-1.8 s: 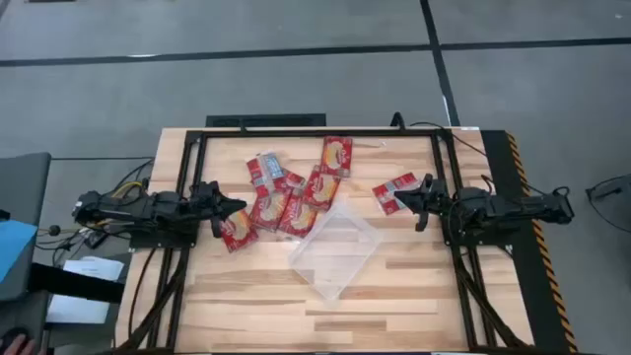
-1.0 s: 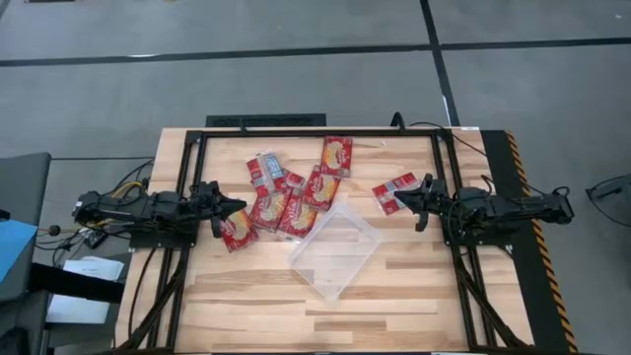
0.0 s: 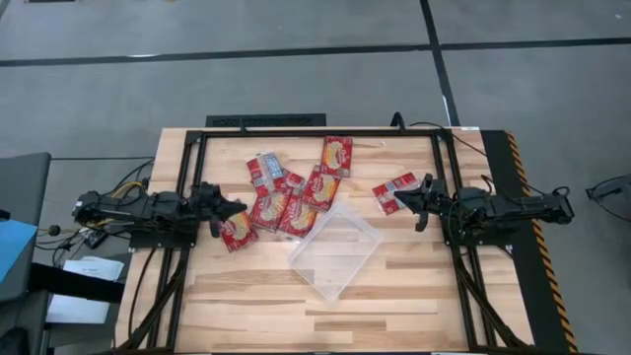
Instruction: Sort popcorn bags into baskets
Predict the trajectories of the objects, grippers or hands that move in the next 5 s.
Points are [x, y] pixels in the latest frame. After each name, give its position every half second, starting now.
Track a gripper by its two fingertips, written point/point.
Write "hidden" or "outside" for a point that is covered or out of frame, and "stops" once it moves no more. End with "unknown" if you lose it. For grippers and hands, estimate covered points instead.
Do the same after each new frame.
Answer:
red popcorn bag with blue label: [267, 175] [267, 175] [267, 175] [267, 175] [267, 175] [267, 175] [268, 174] [272, 169] [276, 165] [282, 169] [296, 193]
robot's left gripper: [247, 207]/[247, 207] [241, 186]/[241, 186] [233, 172]/[233, 172] [239, 171]/[238, 172] [234, 182]/[248, 178] [241, 187]/[253, 182] [252, 189]/[263, 183] [270, 187]/[277, 183] [278, 180]/[279, 180] [284, 174]/[284, 174] [306, 214]/[306, 214]
robot's right gripper: [394, 193]/[395, 191] [394, 193]/[395, 192] [395, 192]/[395, 191] [395, 193]/[395, 193] [409, 170]/[409, 169] [417, 156]/[418, 155] [419, 152]/[421, 151] stops

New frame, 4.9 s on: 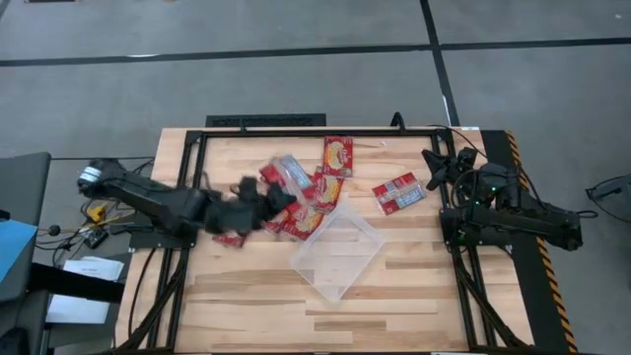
red popcorn bag with blue label: [289, 181] [323, 237] [345, 242] stops
robot's left gripper: [298, 198]/[298, 198] [333, 256]/[333, 256] [359, 254]/[359, 254] [358, 244]/[359, 244] [355, 245]/[362, 240] [354, 250]/[365, 242] [355, 243]/[367, 240] [261, 203]/[277, 206] [233, 187]/[250, 194] [219, 200]/[236, 205] [225, 213]/[241, 215]
robot's right gripper: [422, 151]/[423, 150] [420, 158]/[422, 156] [420, 161]/[422, 159] [420, 161]/[422, 160] [420, 160]/[422, 159] [420, 160]/[422, 159] [420, 160]/[422, 159] [419, 161]/[420, 160] stops

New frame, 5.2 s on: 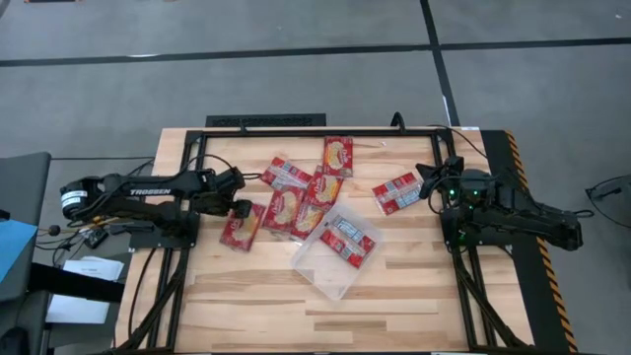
red popcorn bag: [243, 226] [251, 223] [261, 216] [283, 195] [304, 199] [322, 224] [340, 248] [334, 253] [331, 257] stops
robot's left gripper: [230, 218]/[244, 219] [238, 218]/[243, 218] [250, 211]/[250, 211] [274, 185]/[274, 185] [301, 216]/[301, 216] [333, 241]/[333, 241] [326, 249]/[326, 249] [323, 253]/[323, 253] [322, 256]/[322, 256] [322, 261]/[325, 260] [327, 266]/[333, 264]
robot's right gripper: [416, 165]/[417, 164] [416, 165]/[417, 164] [416, 165]/[417, 164] [415, 165]/[417, 164] [415, 165]/[417, 164] [415, 165]/[417, 164] [415, 166]/[417, 165] [415, 166]/[417, 165] [415, 166]/[417, 165] [415, 166]/[417, 165] [404, 180]/[405, 178]

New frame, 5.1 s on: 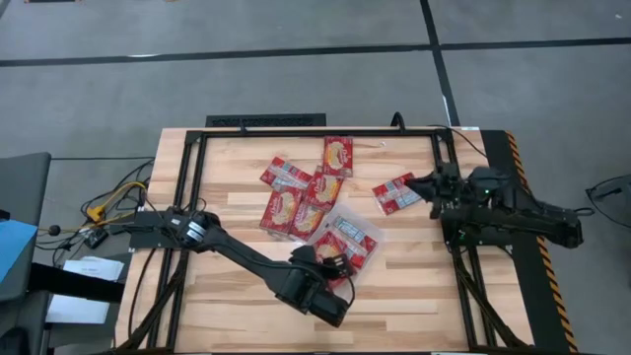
red popcorn bag: [281, 210] [281, 210] [281, 210] [281, 210] [281, 210] [281, 210] [281, 210] [281, 210] [281, 210] [283, 210] [294, 209]
robot's left gripper: [330, 264]/[336, 262] [331, 255]/[337, 254] [295, 245]/[302, 245] [290, 253]/[298, 254] [289, 255]/[297, 257] [289, 215]/[300, 222] [256, 199]/[271, 204] [258, 203]/[272, 205] [260, 208]/[272, 208] [268, 212]/[280, 212] [276, 215]/[279, 215]
robot's right gripper: [404, 182]/[404, 180] [383, 213]/[383, 211] [351, 231]/[351, 231] [332, 241]/[332, 241] [325, 258]/[325, 257] [366, 215]/[367, 208] [395, 201]/[400, 188] [391, 206]/[396, 193] stops

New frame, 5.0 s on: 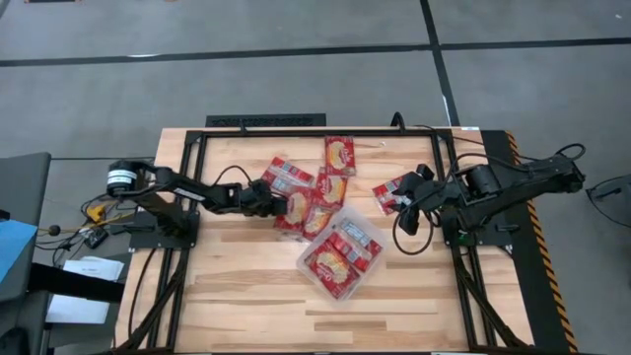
red popcorn bag: [294, 209] [292, 213] [294, 221] [293, 232] [276, 246] [258, 259] [258, 258] [258, 259] [256, 250] [254, 240] [252, 231]
robot's left gripper: [276, 215]/[279, 215] [281, 215]/[281, 215] [281, 211]/[281, 211] [308, 235]/[308, 235] [304, 243]/[305, 244] [248, 246]/[265, 255] [224, 239]/[242, 245] [236, 250]/[251, 252] [240, 248]/[241, 248] [251, 245]/[251, 245] [258, 228]/[258, 228]
robot's right gripper: [387, 207]/[392, 194] [385, 205]/[390, 195] [385, 205]/[389, 196] [386, 204]/[389, 196] [385, 212]/[387, 200] [373, 224]/[376, 206] [358, 234]/[361, 216] [357, 236]/[360, 218] [356, 236]/[359, 218] [360, 230]/[363, 212] [370, 222]/[372, 205]

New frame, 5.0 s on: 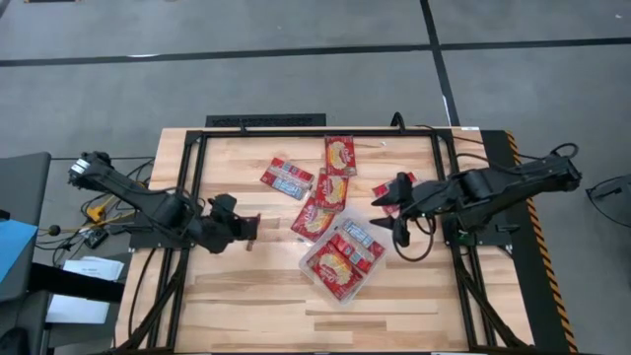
red popcorn bag: [252, 231] [294, 231] [321, 246] [334, 264] [336, 270] [338, 276] [338, 279] [339, 280] [342, 281] stops
robot's left gripper: [258, 228]/[258, 228] [289, 219]/[289, 219] [325, 236]/[325, 236] [347, 260]/[347, 260] [348, 272]/[348, 272] [346, 278]/[346, 278] [352, 280]/[352, 280] [347, 279]/[347, 279] [340, 273]/[340, 273] [333, 272]/[333, 272] [327, 268]/[332, 270]
robot's right gripper: [370, 222]/[372, 205] [374, 220]/[376, 203] [384, 216]/[387, 199] [388, 222]/[389, 205] [392, 231]/[392, 212] stops

